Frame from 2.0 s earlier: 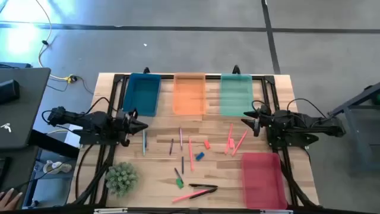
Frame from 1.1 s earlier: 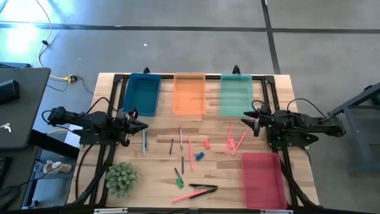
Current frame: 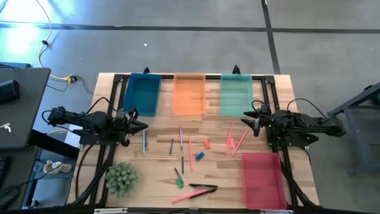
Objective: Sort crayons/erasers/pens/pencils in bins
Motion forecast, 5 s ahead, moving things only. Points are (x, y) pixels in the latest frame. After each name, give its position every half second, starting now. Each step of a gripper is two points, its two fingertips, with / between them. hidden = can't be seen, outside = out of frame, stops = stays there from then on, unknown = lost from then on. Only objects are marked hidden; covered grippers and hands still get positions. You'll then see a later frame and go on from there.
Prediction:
robot's left gripper: (148, 127)/(148, 127) (148, 125)/(148, 125) (148, 125)/(148, 125) (148, 122)/(148, 122) (149, 123)/(148, 125) (147, 118)/(146, 122) (140, 107)/(137, 110) (150, 108)/(151, 110) (156, 110)/(156, 112) (154, 109)/(156, 110) (152, 127)/(156, 128)

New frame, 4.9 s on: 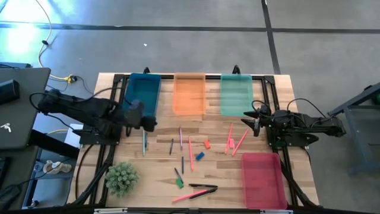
robot's left gripper: (153, 123)/(157, 124) (153, 135)/(158, 137) (139, 136)/(144, 138) (140, 136)/(145, 137) (144, 137)/(149, 138) (145, 138)/(150, 139) (146, 136)/(151, 137) (145, 137)/(150, 138) (145, 137)/(150, 138) (146, 138)/(150, 139) (150, 139)/(151, 139)

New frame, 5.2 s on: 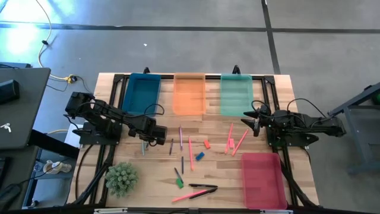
dark gray crayon: (147, 140) (148, 133) (149, 127) hidden hidden hidden (149, 106) (149, 106) (149, 106) (149, 106) hidden
robot's left gripper: (150, 139)/(151, 139) (155, 138)/(155, 139) (158, 116)/(158, 116) (149, 96)/(149, 97) (147, 101)/(147, 101) (147, 103)/(147, 103) (145, 102)/(149, 103) (153, 88)/(156, 89) (154, 85)/(157, 87) (153, 99)/(156, 100) (155, 99)/(157, 101)
robot's right gripper: (241, 119)/(243, 114) (241, 119)/(243, 114) (241, 119)/(243, 114) (241, 119)/(243, 114) (241, 119)/(243, 114) (241, 119)/(243, 114) (241, 115)/(244, 112) (242, 110)/(242, 109) (240, 110)/(240, 109) (233, 125)/(238, 124) (231, 142)/(238, 141)

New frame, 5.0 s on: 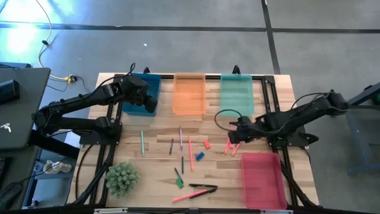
robot's right gripper: (231, 141)/(238, 140) (230, 145)/(238, 143) (231, 146)/(235, 145) (230, 144)/(235, 143) (230, 145)/(236, 144) (230, 146)/(236, 145) (233, 146)/(235, 146) (232, 147)/(234, 147) (216, 140)/(217, 140) (217, 114)/(219, 114) (230, 90)/(232, 90)

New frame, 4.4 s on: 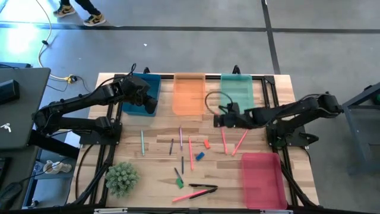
robot's left gripper: (155, 99)/(157, 101) (157, 95)/(159, 97) (157, 78)/(160, 79) (161, 78)/(164, 78) (157, 77)/(160, 78) (153, 88)/(156, 89) (153, 89)/(156, 90) (153, 90)/(156, 91) (155, 92)/(157, 93) (156, 95)/(161, 97) (159, 99)/(164, 100)
robot's right gripper: (216, 118)/(218, 118) (228, 92)/(230, 92) (235, 88)/(237, 87) (231, 95)/(233, 94) (232, 91)/(234, 91) (231, 90)/(232, 89) (233, 90)/(234, 90) (234, 93)/(236, 92) (231, 94)/(236, 93) (232, 86)/(237, 84) (232, 84)/(237, 82)

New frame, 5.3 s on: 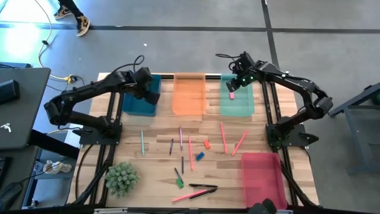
robot's left gripper: (146, 96)/(151, 98) (144, 104)/(149, 107) (149, 120)/(154, 123) (150, 129)/(155, 132) (157, 141)/(162, 144) (155, 140)/(160, 143) (154, 137)/(159, 140) stops
robot's right gripper: (230, 86)/(235, 83) (223, 95)/(228, 92) (216, 109)/(221, 106) (215, 124)/(220, 121) (221, 132)/(226, 128) (224, 145)/(229, 141) (224, 151)/(228, 147) (224, 153)/(228, 148) (226, 153)/(229, 150) (228, 151)/(229, 150) (229, 150)/(229, 150)

